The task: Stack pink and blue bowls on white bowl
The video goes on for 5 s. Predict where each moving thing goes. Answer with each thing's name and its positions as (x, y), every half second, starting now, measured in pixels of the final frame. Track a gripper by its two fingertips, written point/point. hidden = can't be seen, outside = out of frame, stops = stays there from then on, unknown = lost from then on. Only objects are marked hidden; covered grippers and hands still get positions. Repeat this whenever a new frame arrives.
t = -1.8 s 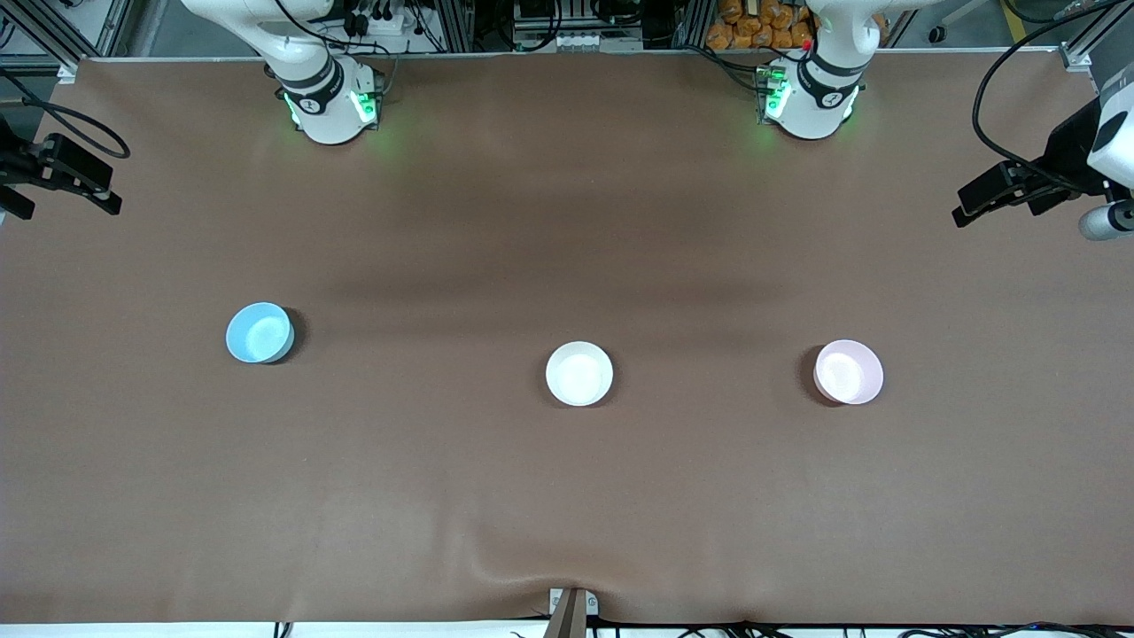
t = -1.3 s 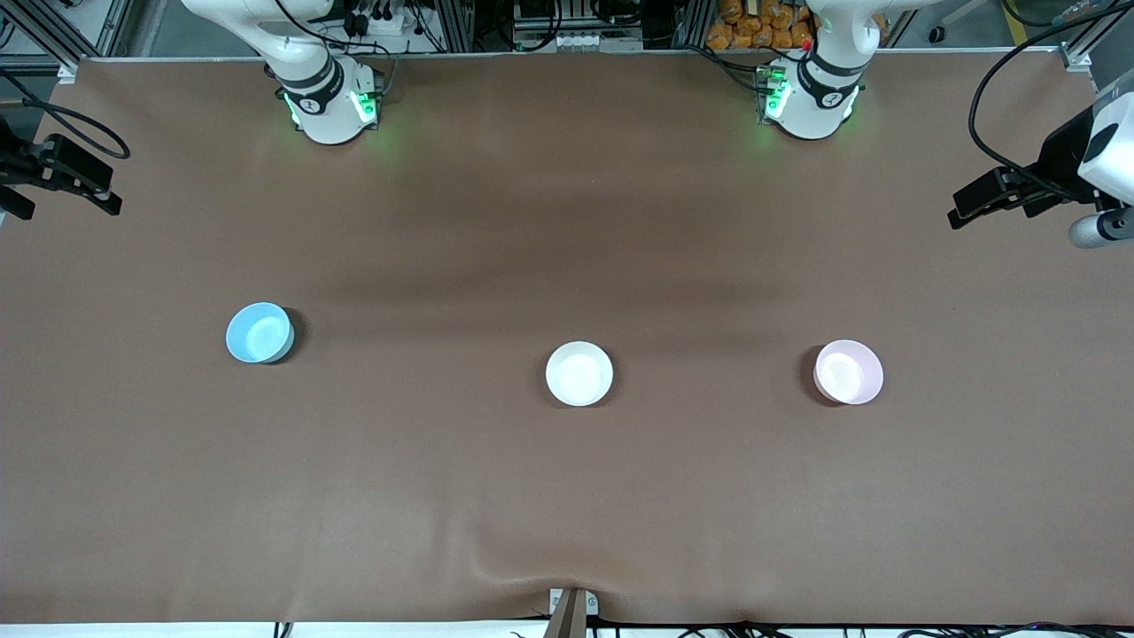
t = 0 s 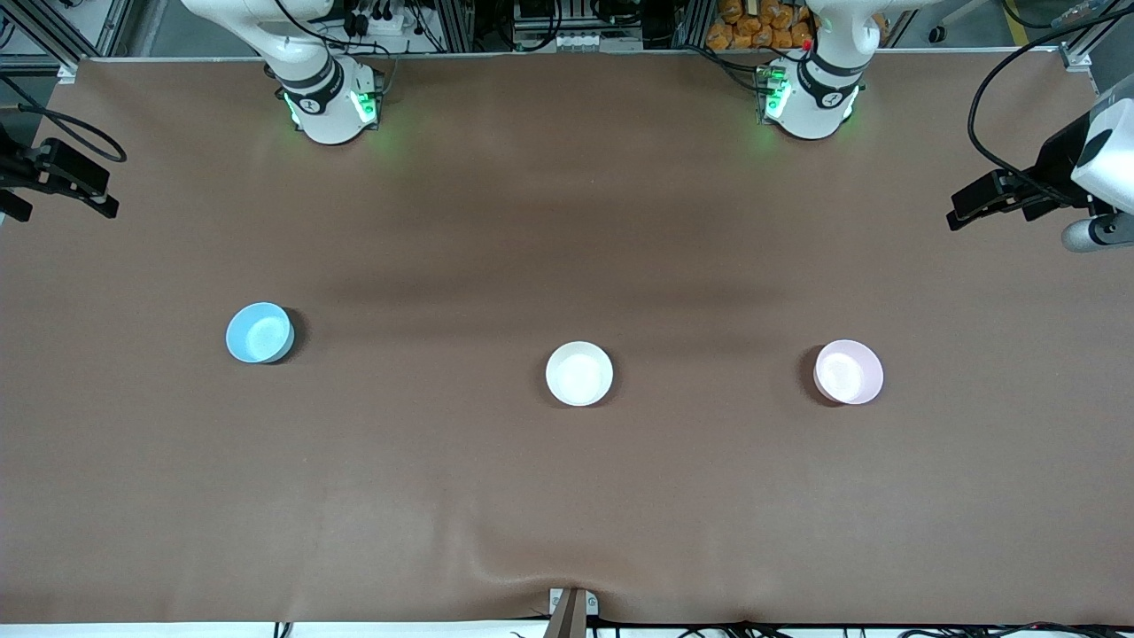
pink bowl: (849, 372) (849, 372) (849, 372) (849, 372) (849, 372) (849, 372) (849, 372) (850, 374) (837, 369) (796, 353) (666, 353)
robot's left gripper: (953, 222)/(1023, 211) (952, 224)/(1022, 212) (949, 227)/(1018, 215) (931, 280)/(996, 268) (901, 321)/(957, 310) (884, 345)/(933, 333) (872, 360)/(908, 349) (875, 358)/(884, 355) (882, 357)/(884, 357) (823, 346)/(825, 346) (697, 350)/(698, 350)

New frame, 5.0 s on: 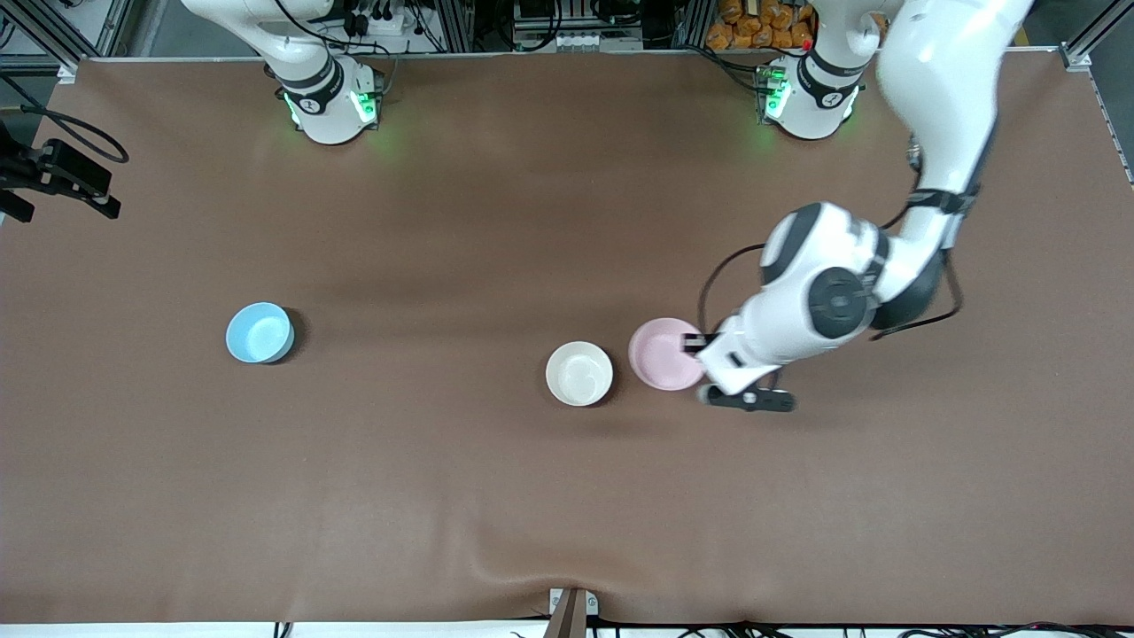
pink bowl: (668, 353) (597, 363) (580, 372) stops
robot's left gripper: (699, 350)/(701, 350) (627, 355)/(628, 355) (613, 361)/(614, 361) (604, 357)/(611, 356) (601, 356)/(642, 345) (759, 352)/(812, 323) (921, 332)/(978, 301) (1001, 279)/(1067, 253) (996, 255)/(1064, 230) (1012, 252)/(1082, 231) (1008, 252)/(1078, 231)
robot's right gripper: (35, 215)/(115, 211) (33, 215)/(113, 212) (33, 215)/(113, 212) (32, 215)/(112, 212) (41, 229)/(119, 227) (71, 290)/(139, 292) (149, 335)/(202, 338) (182, 324)/(225, 326) (208, 322)/(233, 324) (220, 326)/(236, 327) (230, 328)/(231, 328)

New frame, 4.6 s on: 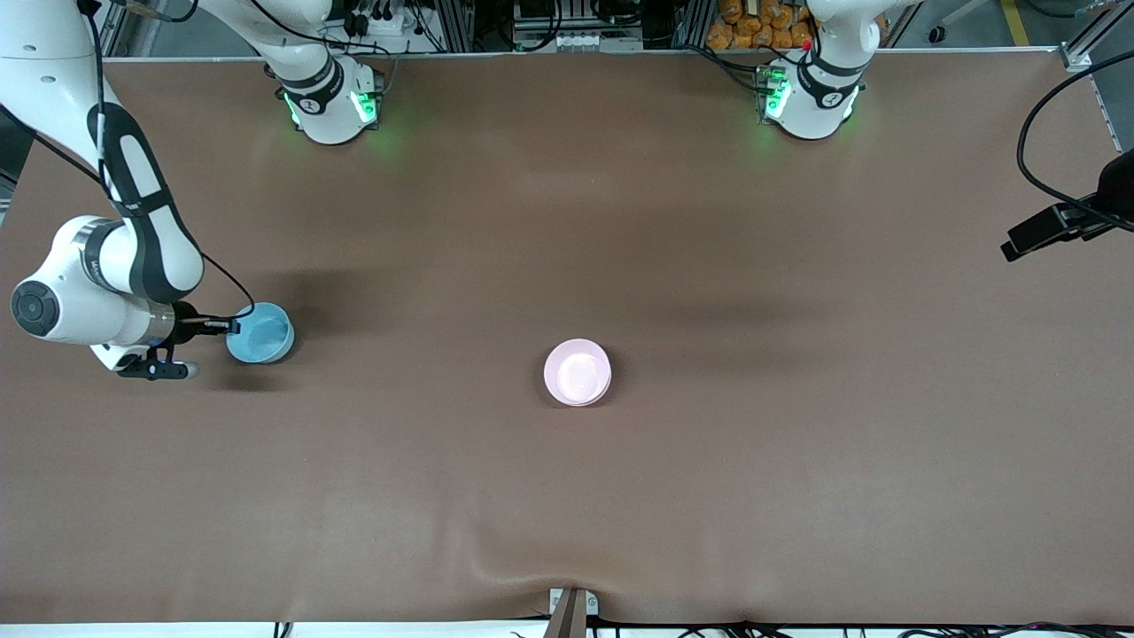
blue bowl: (260, 333) (266, 333) (283, 336) (364, 345) (467, 360) (537, 371) (570, 369) stops
robot's left gripper: (1009, 252)/(1079, 231) (1008, 252)/(1078, 231) (1008, 250)/(1080, 230) (1015, 233)/(1088, 213) (1018, 225)/(1091, 204) (1012, 225)/(1085, 204) (1010, 225)/(1082, 205) (1007, 228)/(1078, 208) (1003, 230)/(1075, 210) stops
robot's right gripper: (221, 327)/(235, 328) (232, 329)/(232, 329) (246, 328)/(247, 328) (326, 342)/(327, 342) (440, 345)/(441, 346) (521, 357)/(522, 358) (544, 351)/(545, 351) (551, 345)/(552, 345) (555, 350)/(556, 351) (543, 346)/(562, 358) (442, 356)/(487, 382)

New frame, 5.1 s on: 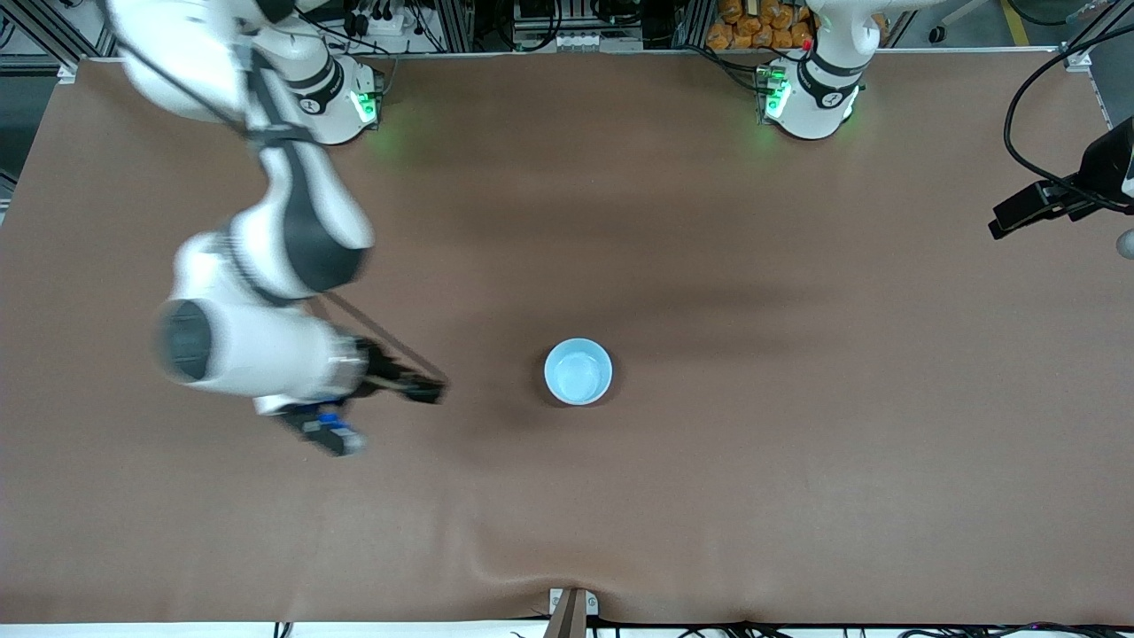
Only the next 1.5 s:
robot's left gripper: (997, 230)/(1068, 211) (996, 222)/(1069, 203) (965, 218)/(1038, 204) (954, 217)/(1028, 204)
robot's right gripper: (388, 366)/(435, 389) (187, 359)/(250, 368) (93, 237)/(169, 244) (87, 229)/(159, 236)

